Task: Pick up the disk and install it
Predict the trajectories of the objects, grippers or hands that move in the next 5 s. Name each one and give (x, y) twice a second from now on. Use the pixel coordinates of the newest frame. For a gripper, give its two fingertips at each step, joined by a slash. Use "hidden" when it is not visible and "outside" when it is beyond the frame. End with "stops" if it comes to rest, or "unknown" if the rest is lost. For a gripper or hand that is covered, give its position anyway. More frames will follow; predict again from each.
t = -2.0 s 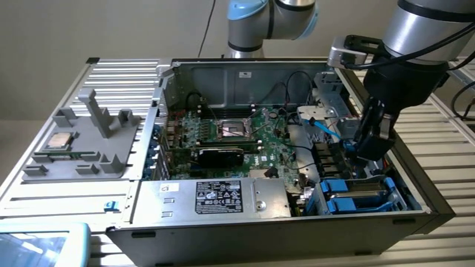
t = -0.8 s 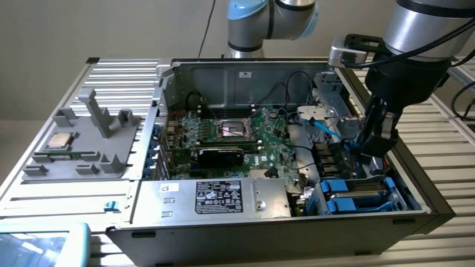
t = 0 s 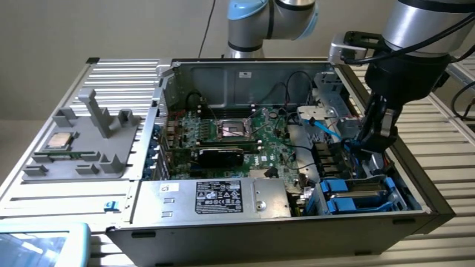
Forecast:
gripper: (364, 146)/(363, 157) (366, 146)/(365, 157) (361, 148)/(359, 159) (361, 152)/(359, 162) (360, 153)/(359, 164) (360, 153)/(359, 164) (363, 148)/(360, 164) (368, 142)/(366, 158) (374, 132)/(372, 149) (379, 128)/(378, 145) (379, 130)/(377, 148)

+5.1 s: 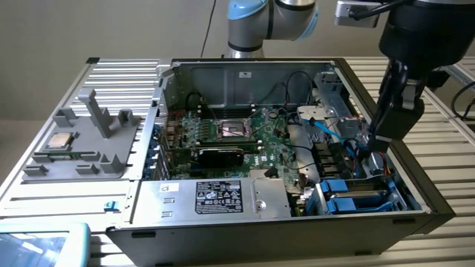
gripper: (379, 130)/(377, 148) (378, 130)/(376, 148) (378, 130)/(376, 148) (378, 130)/(376, 148) (379, 131)/(377, 150) (380, 135)/(378, 154) (376, 137)/(373, 157) (373, 139)/(371, 160) (371, 139)/(372, 160) stops

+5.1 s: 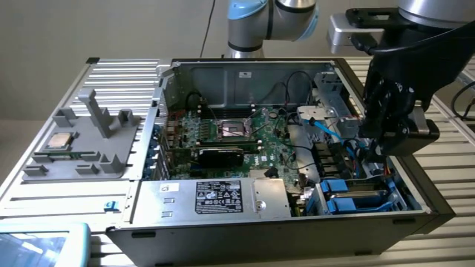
gripper: (367, 138)/(374, 160) (367, 140)/(375, 162) (369, 144)/(377, 168) (368, 144)/(379, 167) (366, 143)/(379, 166) (364, 143)/(378, 167) (362, 146)/(377, 170) (362, 148)/(374, 170) (361, 154)/(371, 173) (360, 157)/(371, 177) (363, 160)/(374, 179)

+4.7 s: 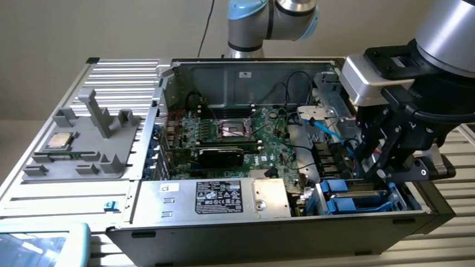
gripper: (362, 158)/(372, 178) (364, 161)/(376, 180) (368, 164)/(379, 183) (369, 166)/(381, 185) (370, 167)/(381, 186) (370, 167)/(381, 186) (370, 168)/(381, 187) (370, 172)/(381, 191) (374, 172)/(385, 192) stops

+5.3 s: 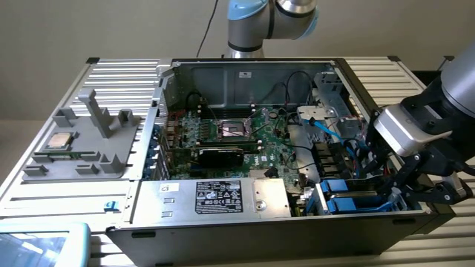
gripper: (371, 173)/(385, 191) (371, 171)/(384, 190) (370, 171)/(384, 190) (370, 171)/(383, 190) (370, 171)/(383, 190) (369, 172)/(383, 190) (373, 178)/(377, 183) (373, 179)/(376, 183) (373, 178)/(376, 183) (376, 175)/(379, 179) (379, 174)/(382, 178)

